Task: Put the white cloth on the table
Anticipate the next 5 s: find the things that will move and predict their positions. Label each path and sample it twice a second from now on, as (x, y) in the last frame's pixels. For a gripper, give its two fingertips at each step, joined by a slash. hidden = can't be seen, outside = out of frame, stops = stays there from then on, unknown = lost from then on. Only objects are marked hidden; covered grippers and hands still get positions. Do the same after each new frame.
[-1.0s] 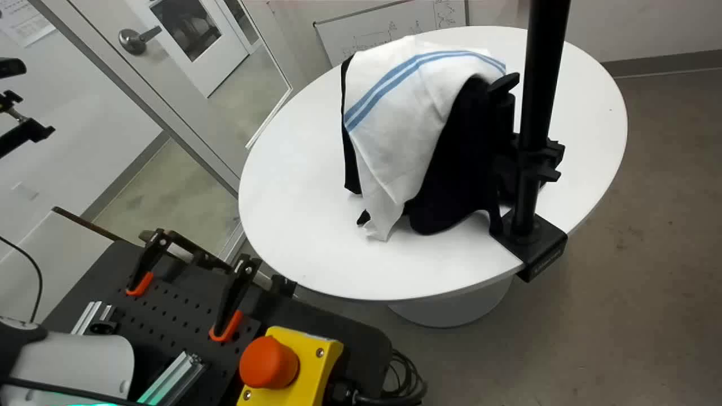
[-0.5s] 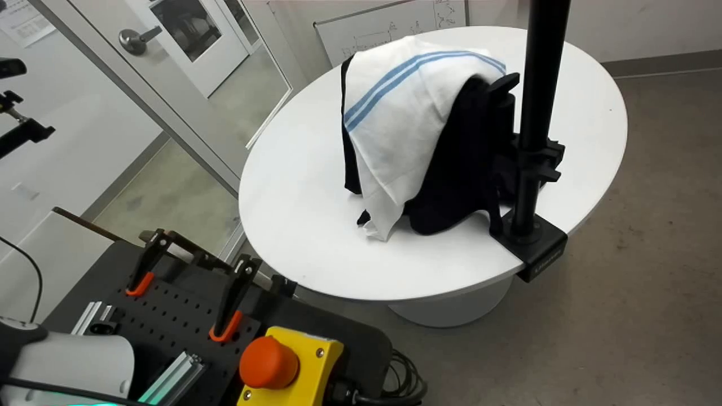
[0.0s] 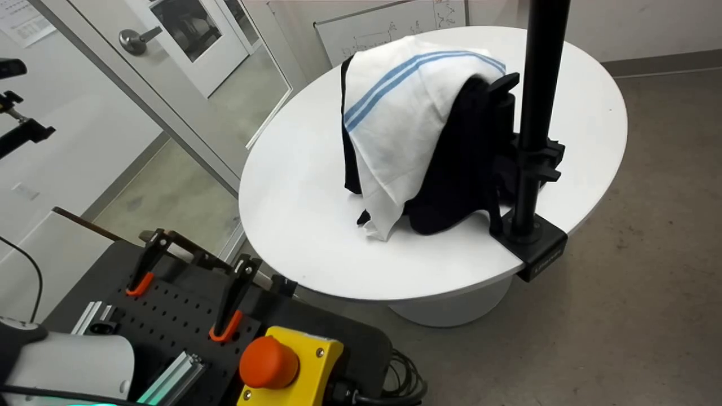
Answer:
white cloth with blue stripes: (404, 115) (404, 115) (404, 115) (404, 115) (404, 115) (404, 115) (404, 115) (405, 116) (404, 115) (389, 86) (330, 34)
black robot gripper: outside outside outside (324, 0)/(355, 10) (327, 31)/(356, 32) (343, 44)/(373, 43) (355, 55)/(384, 58) (363, 65)/(383, 71) (368, 68)/(377, 72) (352, 25)/(358, 28) outside

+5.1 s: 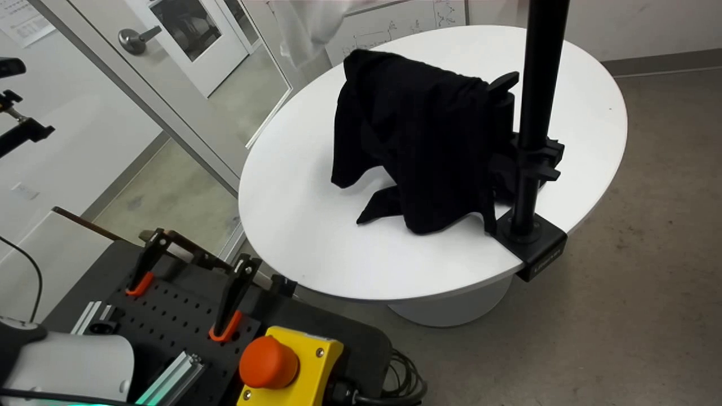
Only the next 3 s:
white cloth with blue stripes: (309, 20) (210, 20) (186, 40) (193, 85) (228, 123) (279, 187) (282, 192)
black robot gripper: outside outside outside (144, 39)/(150, 42) (171, 64)/(179, 68) (171, 63)/(192, 78) (166, 50)/(192, 70)

